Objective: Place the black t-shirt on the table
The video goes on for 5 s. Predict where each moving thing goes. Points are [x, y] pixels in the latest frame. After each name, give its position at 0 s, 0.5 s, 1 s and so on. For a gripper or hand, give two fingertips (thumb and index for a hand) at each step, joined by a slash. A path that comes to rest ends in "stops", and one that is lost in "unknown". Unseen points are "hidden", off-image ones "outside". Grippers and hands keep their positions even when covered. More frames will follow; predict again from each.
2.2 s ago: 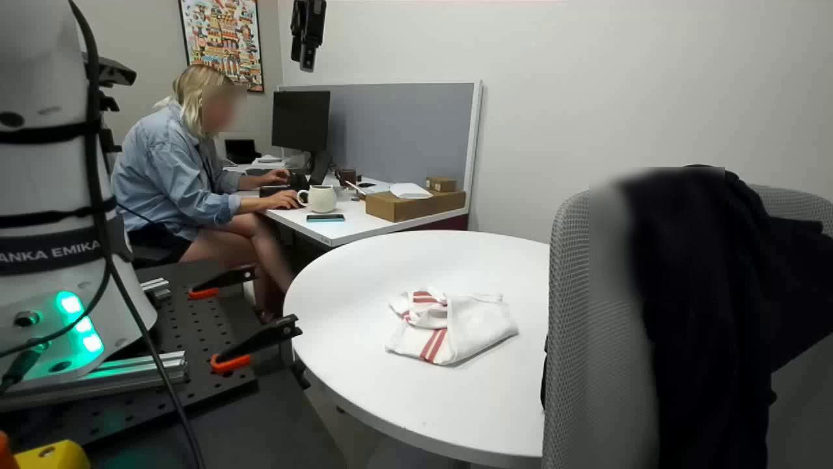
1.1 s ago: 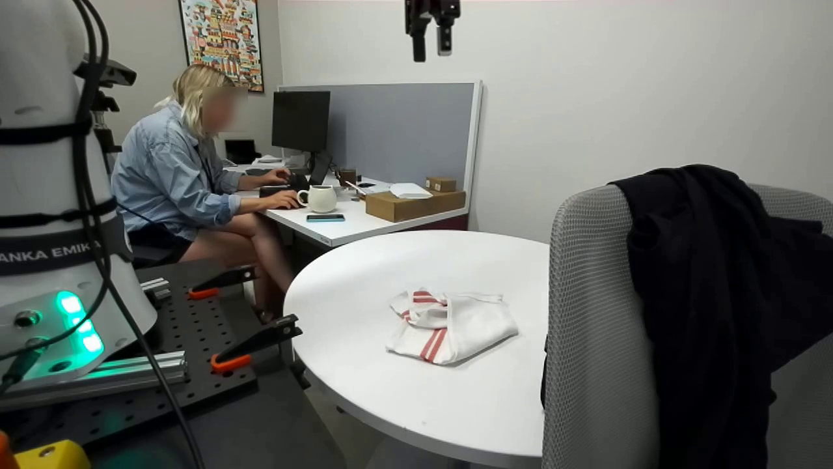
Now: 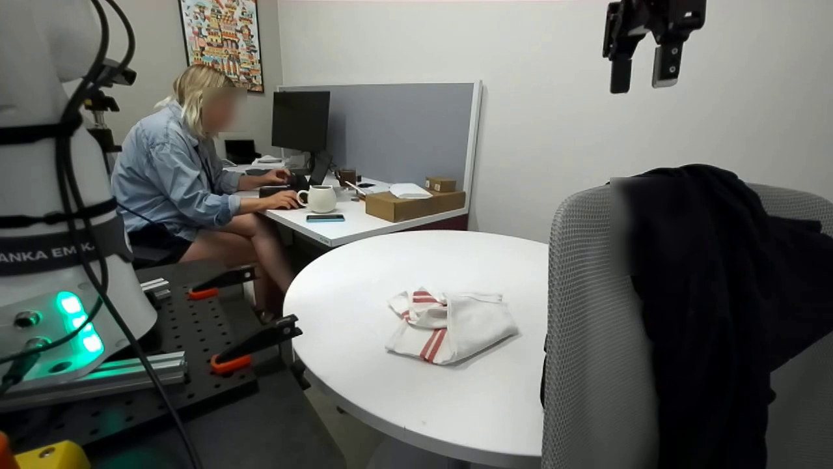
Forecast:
black t-shirt: [713, 300] [713, 300] [713, 300] [713, 300] [713, 300] [713, 300] [713, 299] [713, 297] [705, 254] [694, 201] [683, 148]
gripper: [663, 85]/[621, 93] [687, 124]/[652, 116] [695, 136]/[659, 127] [715, 138]/[675, 130] [716, 152]/[676, 142] [709, 170]/[673, 158] [703, 175]/[684, 168] [696, 172]/[695, 172] [702, 144]/[701, 144] [699, 39]/[698, 39] outside

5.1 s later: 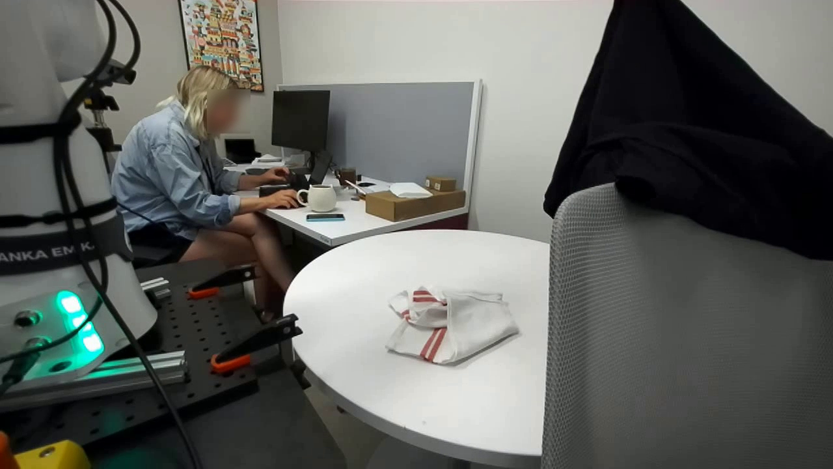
black t-shirt: [682, 141] [588, 124] [522, 129] [553, 158] [565, 172] [533, 185] [492, 225] [474, 270] stops
human hand on the left: [282, 180]/[290, 175] [240, 143]/[251, 138] [250, 150]/[260, 146] stops
gripper: outside outside outside outside outside [550, 25]/[549, 25] [469, 66]/[458, 64] [449, 61]/[425, 57] [475, 68]/[448, 61] [475, 106]/[446, 100] [476, 129]/[444, 126]

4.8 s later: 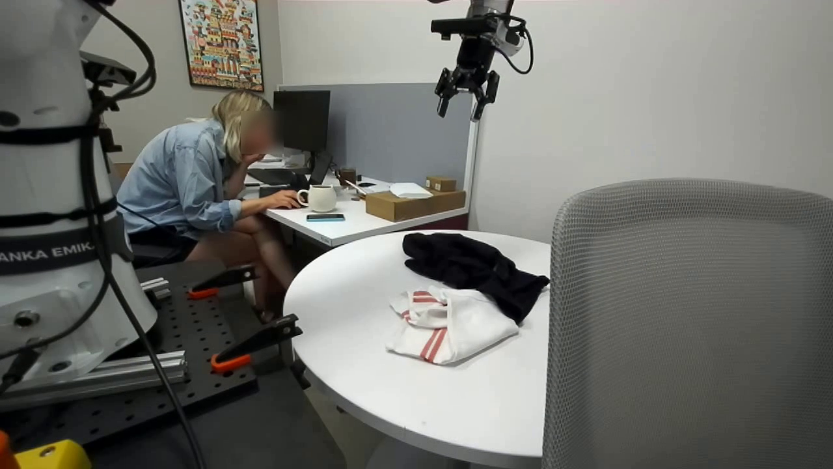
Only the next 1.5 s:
human hand on the left: [252, 152]/[263, 147] [239, 144]/[249, 138] [225, 136]/[235, 130] [213, 129]/[224, 122]
gripper: [474, 123]/[444, 118] [478, 136]/[445, 135] [473, 146]/[440, 146] [456, 147]/[423, 148]

